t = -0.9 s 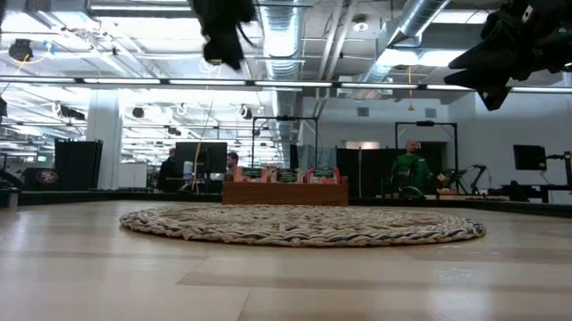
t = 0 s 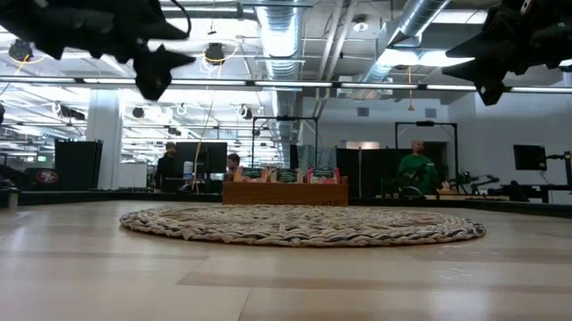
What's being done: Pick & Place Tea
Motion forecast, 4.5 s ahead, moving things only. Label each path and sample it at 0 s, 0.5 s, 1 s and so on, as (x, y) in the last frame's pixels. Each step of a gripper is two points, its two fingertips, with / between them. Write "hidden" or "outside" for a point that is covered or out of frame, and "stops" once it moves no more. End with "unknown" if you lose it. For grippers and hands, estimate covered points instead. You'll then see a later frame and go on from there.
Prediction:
robot's left gripper: (197, 53)/(190, 33) (160, 32)/(151, 11) (151, 57)/(142, 38) (152, 76)/(145, 60) (152, 78)/(144, 63) (151, 85)/(143, 70) stops
robot's right gripper: (445, 59)/(442, 72) (459, 42)/(453, 56) (463, 42)/(454, 56) (463, 59)/(454, 72) (461, 63)/(450, 76) stops

